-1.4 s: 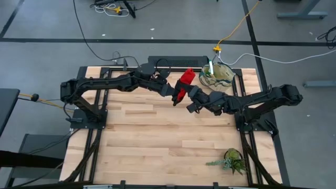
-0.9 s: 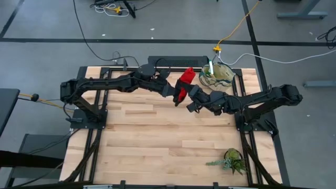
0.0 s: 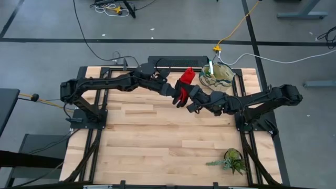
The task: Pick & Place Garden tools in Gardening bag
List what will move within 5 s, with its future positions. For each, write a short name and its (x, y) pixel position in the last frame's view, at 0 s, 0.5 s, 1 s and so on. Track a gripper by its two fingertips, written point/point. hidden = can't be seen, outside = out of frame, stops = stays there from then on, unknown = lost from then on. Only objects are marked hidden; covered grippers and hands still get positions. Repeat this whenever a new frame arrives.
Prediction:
red and black gardening glove: (184, 87) (186, 85) (188, 84) (189, 83) (190, 80) (191, 77) (192, 74) (193, 72) (190, 73) (189, 75) (194, 71)
robot's left gripper: (179, 92)/(181, 94) (179, 90)/(180, 90) (177, 87)/(179, 88) (168, 79)/(170, 83) (168, 79)/(171, 84) (168, 81)/(170, 89) stops
robot's right gripper: (182, 85)/(181, 84) (185, 83)/(184, 82) (187, 81)/(187, 80) (188, 81)/(188, 80) (188, 80)/(188, 78) (189, 76)/(190, 75) (190, 74)/(191, 72) (191, 70)/(192, 69) (186, 74)/(188, 72) (184, 75)/(186, 73) (189, 72)/(191, 70)

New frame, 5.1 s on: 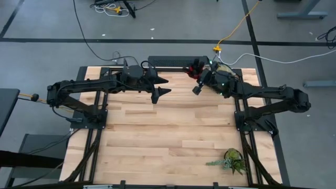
red and black gardening glove: (196, 70) (204, 68) (211, 65) (218, 63) (222, 66) (224, 67) (225, 67) (227, 66) (227, 66) (226, 67) (223, 68)
robot's right gripper: (191, 72)/(193, 70) (199, 67)/(201, 65) (207, 63)/(209, 61) (215, 63)/(217, 62) (219, 66)/(220, 66) (222, 68)/(223, 67) (224, 66)/(226, 66) (224, 66)/(227, 65) (221, 65)/(229, 64) (220, 65)/(229, 64) (217, 66)/(227, 64)

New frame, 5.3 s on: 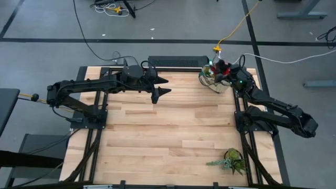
robot's right gripper: (217, 66)/(228, 63) (221, 64)/(232, 63) (219, 64)/(228, 62) (222, 64)/(225, 63) (223, 60)/(223, 60) (224, 59)/(224, 59) (226, 59)/(228, 59) (226, 58)/(234, 58) (218, 61)/(226, 59) (212, 65)/(217, 63) (205, 75)/(205, 74)

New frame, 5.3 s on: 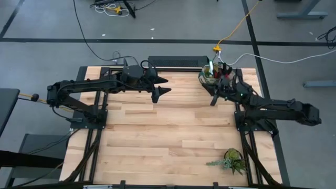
robot's right gripper: (202, 83)/(202, 83) (205, 95)/(205, 95) (207, 102)/(207, 102) (208, 107)/(208, 107) (210, 112)/(210, 112) stops

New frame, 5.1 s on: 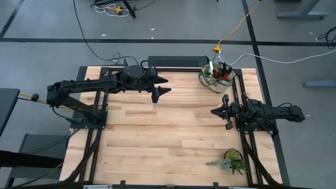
robot's left gripper: (168, 81)/(171, 89) (168, 81)/(171, 89) (168, 82)/(171, 90) (168, 87)/(170, 98) (156, 92)/(156, 103) (141, 98)/(141, 108) (134, 101)/(133, 112) (133, 107)/(132, 117) stops

